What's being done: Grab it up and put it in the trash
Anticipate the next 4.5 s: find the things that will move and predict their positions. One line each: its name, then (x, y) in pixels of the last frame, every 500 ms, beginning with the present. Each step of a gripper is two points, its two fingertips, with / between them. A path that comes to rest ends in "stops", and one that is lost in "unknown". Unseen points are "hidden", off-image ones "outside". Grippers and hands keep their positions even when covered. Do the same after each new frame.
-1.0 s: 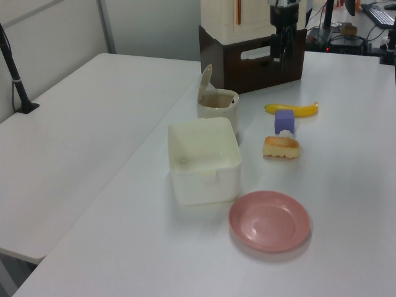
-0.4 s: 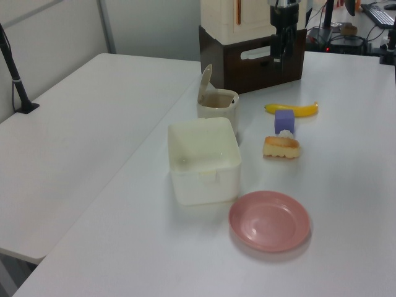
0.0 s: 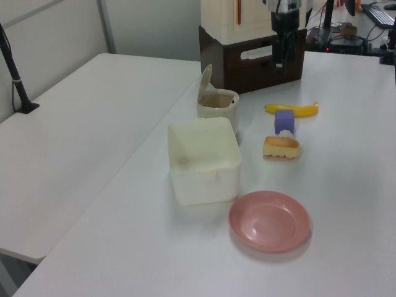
white crumpled paper ball: (286, 136) (286, 136) (286, 136) (286, 137) (286, 137) (285, 138) (263, 107) (231, 86) hidden hidden
gripper: (291, 62)/(281, 74) (295, 87)/(287, 101) (293, 111)/(288, 126) (291, 122)/(288, 137) (291, 124)/(287, 137) (290, 136)/(289, 142) (267, 113)/(266, 115) (233, 88)/(228, 91) (232, 80)/(215, 90) (274, 68)/(263, 82)

